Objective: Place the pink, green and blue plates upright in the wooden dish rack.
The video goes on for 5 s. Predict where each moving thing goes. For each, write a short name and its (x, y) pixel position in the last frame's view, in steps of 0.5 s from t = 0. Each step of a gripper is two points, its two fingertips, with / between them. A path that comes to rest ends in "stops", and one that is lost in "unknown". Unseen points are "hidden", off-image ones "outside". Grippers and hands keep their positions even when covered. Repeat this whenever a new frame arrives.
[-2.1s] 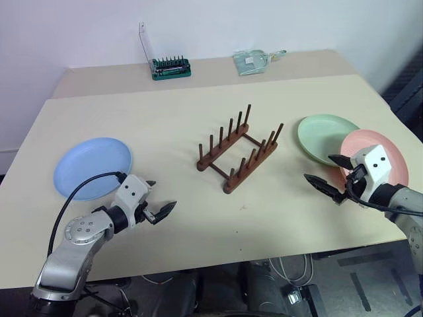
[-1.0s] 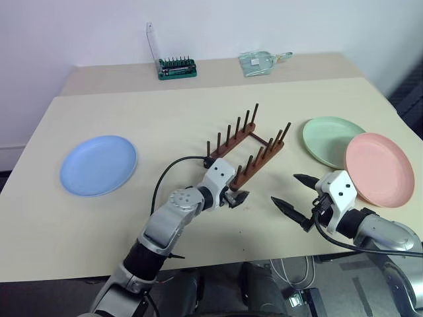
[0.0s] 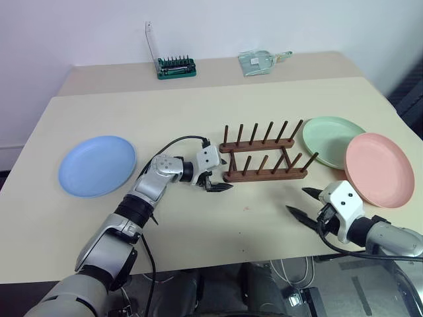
wooden dish rack: (266, 154) (266, 154) (261, 141) (262, 140) (262, 140) (262, 140) (262, 140) (262, 140) (261, 140) (257, 139) (257, 139)
pink plate: (379, 170) (379, 170) (379, 170) (379, 170) (382, 169) (347, 99) (309, 76) (304, 100) (307, 114) (298, 112) (299, 113)
green plate: (338, 143) (338, 143) (338, 143) (338, 143) (338, 143) (339, 143) (340, 143) (342, 143) (341, 143) (336, 138) (358, 121)
left gripper: (233, 186)/(227, 162) (239, 193)/(238, 191) (239, 172)/(237, 169) (243, 179)/(241, 176) (258, 179)/(256, 177) (251, 176)/(249, 174) (248, 171)/(247, 169) stops
right gripper: (286, 205)/(302, 188) (297, 185)/(299, 183) (293, 169)/(300, 163) (326, 176)/(348, 158) (357, 190)/(362, 181) (334, 119)/(337, 117) (308, 92)/(312, 90) (309, 97)/(317, 93) (320, 106)/(333, 95) (326, 166)/(340, 150) (339, 145)/(342, 141)

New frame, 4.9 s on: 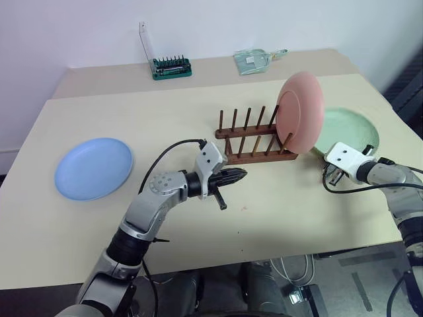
green plate: (343, 134) (351, 69) (289, 50) (269, 101) (267, 112) (270, 115) (272, 115) (268, 114) (270, 115) (263, 114) (263, 113)
blue plate: (93, 169) (93, 169) (93, 169) (93, 169) (92, 169) (93, 167) (118, 142) (170, 86) (206, 77) (208, 83) (217, 95)
left gripper: (247, 173)/(246, 171) (244, 175)/(243, 172) (242, 177)/(241, 175) (244, 177)/(243, 175) (180, 157)/(172, 157) (83, 153)/(70, 151) (95, 165)/(89, 154) (132, 99)/(128, 88) (162, 77)/(160, 71) (77, 45)/(57, 67) (121, 86)/(101, 95)
right gripper: (327, 156)/(329, 152) (339, 91)/(343, 88) (293, 57)/(297, 55) (271, 89)/(274, 87) (259, 85)/(272, 71) (237, 117)/(249, 92) (222, 139)/(232, 110) (207, 153)/(215, 111) (211, 117)/(210, 114) (211, 124)/(210, 120) (215, 112)/(217, 109)

